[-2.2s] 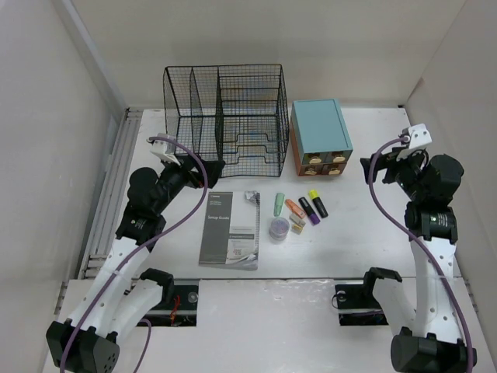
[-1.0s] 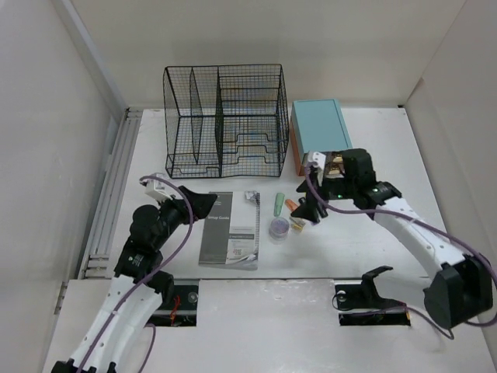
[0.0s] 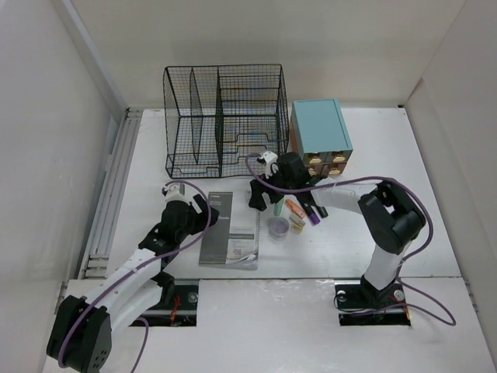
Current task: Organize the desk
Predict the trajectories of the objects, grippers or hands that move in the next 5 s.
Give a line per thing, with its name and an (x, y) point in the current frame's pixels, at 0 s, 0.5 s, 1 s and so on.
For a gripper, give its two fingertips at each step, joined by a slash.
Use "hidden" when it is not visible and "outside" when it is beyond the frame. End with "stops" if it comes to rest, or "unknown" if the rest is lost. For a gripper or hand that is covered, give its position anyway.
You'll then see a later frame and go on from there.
gray setup guide booklet: (231, 229) (231, 229) (236, 228) (242, 226) (246, 225) (235, 201) (206, 138) (196, 98) (199, 99) (204, 86) (205, 72)
robot's left gripper: (199, 219)/(217, 211) (204, 223)/(221, 215) (208, 220)/(227, 213) (209, 219)/(228, 213) (233, 215)/(237, 216) (233, 214)/(235, 215) (178, 111)/(181, 110) (191, 99)/(195, 99) (194, 89)/(198, 89) (203, 83)/(206, 83) (194, 74)/(198, 73)
robot's right gripper: (249, 204)/(264, 192) (245, 212)/(256, 204) (246, 205)/(248, 204) (255, 192)/(256, 191) (255, 196)/(255, 195) (259, 200)/(256, 187) (294, 154)/(299, 136) (314, 144)/(328, 128) (317, 144)/(331, 129) stops

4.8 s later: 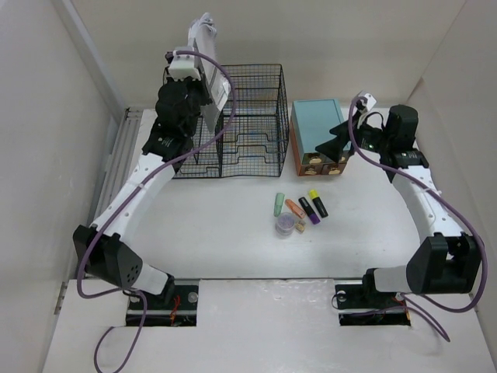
gray setup guide booklet: (208, 74) (198, 69) (199, 82) (202, 102) (203, 105) (204, 115) stops
robot's left gripper: (199, 74)/(203, 73) (190, 69)/(194, 69) (190, 73)/(194, 72) (200, 97)/(203, 97) (199, 102)/(202, 102) (196, 109)/(207, 108) (175, 84)/(203, 80) (175, 109)/(200, 108) (200, 170)/(219, 171) stops
robot's right gripper: (316, 146)/(330, 130) (317, 147)/(330, 132) (316, 148)/(329, 133) (315, 150)/(327, 136) (314, 154)/(324, 140) (313, 157)/(323, 143) (317, 152)/(330, 138) (322, 171)/(342, 155) (309, 175)/(328, 172) (304, 168)/(322, 169) (304, 163)/(319, 166)

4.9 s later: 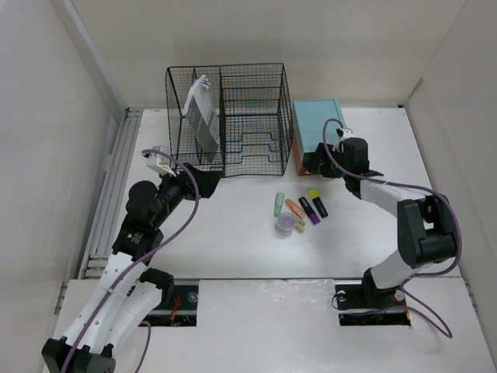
clear drawer with gold handle: (315, 158) (315, 158) (315, 158) (315, 158) (316, 162) (318, 170) stops
robot's right gripper: (305, 163)/(320, 166) (306, 155)/(321, 156) (306, 157)/(320, 159) (308, 160)/(318, 161) (311, 171)/(321, 171) (314, 184)/(323, 183) (307, 193)/(327, 184) (296, 204)/(302, 183) (287, 233)/(287, 209) (286, 234)/(285, 214) (284, 232)/(283, 216)

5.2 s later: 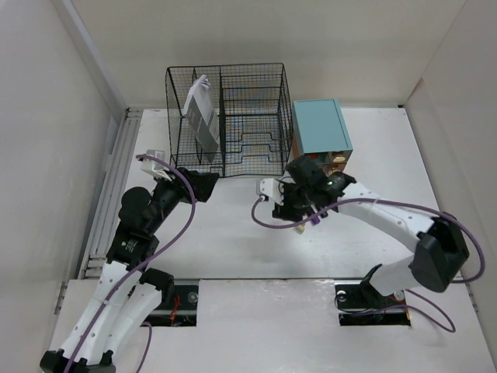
clear drawer with gold handle: (318, 171) (318, 171) (318, 171) (318, 171) (318, 171) (317, 168) (316, 165) (316, 161) stops
robot's left gripper: (197, 171)/(217, 173) (196, 169)/(217, 172) (196, 169)/(217, 172) (196, 169)/(217, 172) (196, 169)/(217, 172) (196, 169)/(217, 172) (201, 170)/(219, 172) (210, 171)/(226, 171) (212, 169)/(228, 169) (229, 162)/(254, 170) (224, 169)/(249, 180)
robot's right gripper: (283, 217)/(284, 199) (308, 170)/(318, 154) (312, 172)/(323, 158) (311, 171)/(323, 156) (313, 169)/(326, 153) (313, 180)/(313, 180) (321, 189)/(321, 189) (324, 163)/(324, 163) (320, 163)/(326, 155) (330, 163)/(345, 157) (329, 170)/(342, 171)

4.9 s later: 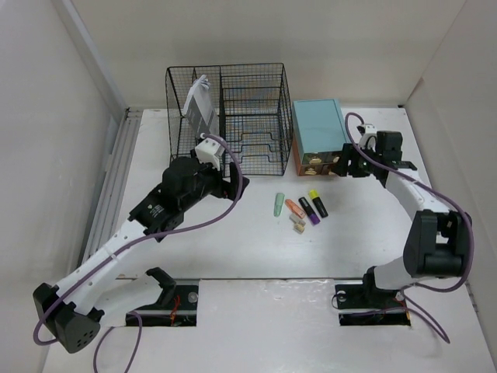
clear drawer with gold handle: (339, 157) (339, 157) (339, 157) (340, 162) (342, 169) stops
robot's right gripper: (332, 169)/(346, 169) (329, 161)/(341, 163) (334, 157)/(343, 160) (336, 172)/(345, 174) (331, 190)/(346, 191) (323, 199)/(335, 196) (307, 179)/(311, 176) (309, 196)/(316, 189) (315, 203)/(322, 196) (313, 202)/(321, 195) (307, 208)/(313, 201)

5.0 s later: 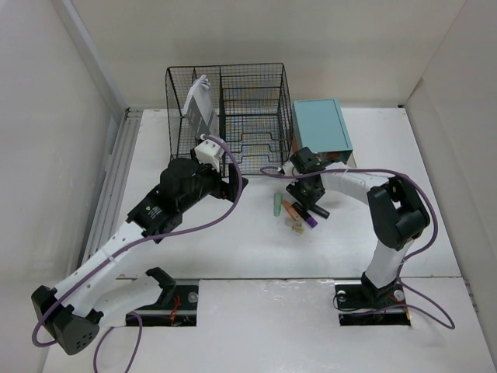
black highlighter with yellow cap: (315, 208) (312, 198) (325, 166) (343, 153) (343, 164) (344, 168) (345, 167) (345, 167) (345, 167) hidden hidden
black highlighter with purple cap: (304, 214) (304, 214) (304, 214) (304, 214) (304, 214) (304, 214) (305, 214) (306, 214) (309, 205) (325, 166) (337, 167)
robot's right gripper: (307, 208)/(313, 202) (305, 201)/(310, 196) (312, 158)/(317, 153) (335, 145)/(342, 141) (334, 162)/(346, 155) (312, 171)/(316, 166) (300, 211)/(303, 206) (300, 215)/(305, 208) (297, 215)/(301, 209) (317, 156)/(323, 151) (333, 155)/(339, 151)

